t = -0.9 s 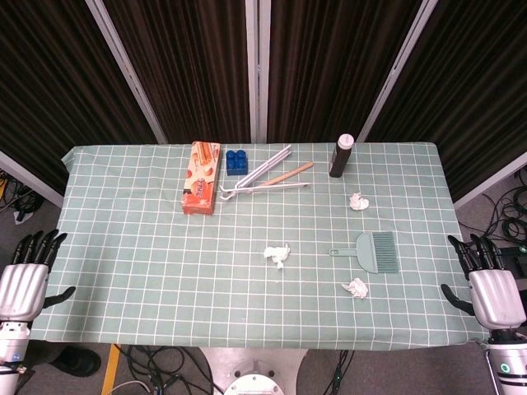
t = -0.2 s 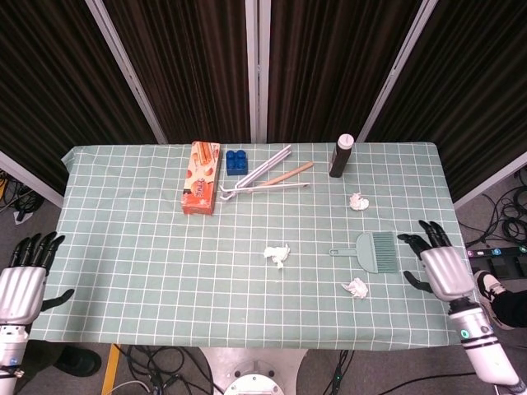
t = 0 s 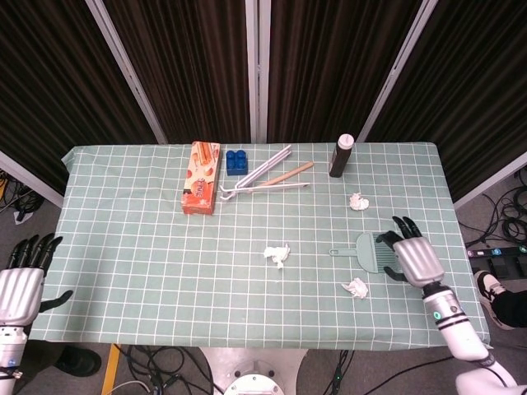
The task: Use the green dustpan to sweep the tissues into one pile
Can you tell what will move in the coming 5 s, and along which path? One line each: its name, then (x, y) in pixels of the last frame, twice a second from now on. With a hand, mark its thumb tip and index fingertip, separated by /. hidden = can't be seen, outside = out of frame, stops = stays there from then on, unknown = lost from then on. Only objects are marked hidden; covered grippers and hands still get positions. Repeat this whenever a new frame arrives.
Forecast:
green dustpan brush: (371, 252) (371, 252) (371, 251) (375, 240) (366, 214) (342, 210) (329, 214) (325, 211) (329, 213) (315, 228) (322, 227)
crumpled white tissue: (359, 202) (359, 202) (359, 202) (359, 202) hidden hidden hidden (346, 211) hidden (313, 237) (309, 237)
right robot hand: (385, 267)/(377, 240) (364, 265)/(355, 242) (348, 261)/(340, 243) (350, 245)/(345, 233) (344, 215)/(339, 203) (324, 210)/(318, 199) (311, 214)/(305, 204) (307, 211)/(301, 199) (311, 208)/(306, 198) (302, 220)/(297, 210) (307, 224)/(301, 212)

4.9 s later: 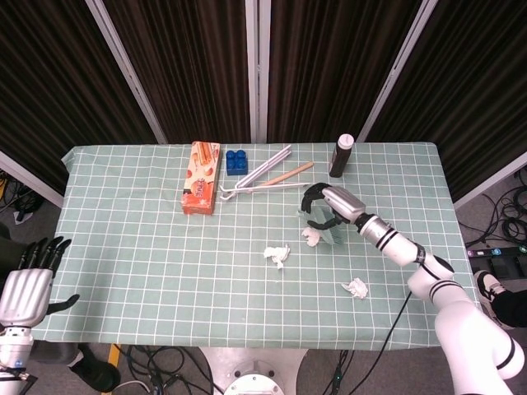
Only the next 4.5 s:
green dustpan brush: (324, 225) (309, 239) (332, 255) (359, 272) (334, 268) (303, 256) (314, 240) (365, 229) (352, 260) (351, 264)
crumpled white tissue: (311, 236) (297, 244) (292, 246) stops
crumpled white tissue: (356, 288) (356, 288) (356, 288) (355, 288) (330, 278) (300, 264) (295, 262) stops
right robot hand: (309, 222)/(303, 211) (296, 234)/(291, 223) (321, 249)/(318, 237) (347, 266)/(346, 254) (321, 264)/(321, 252) (289, 252)/(289, 239) (297, 238)/(297, 226) (348, 230)/(346, 217) (360, 242)/(355, 238) (392, 242)/(381, 202)

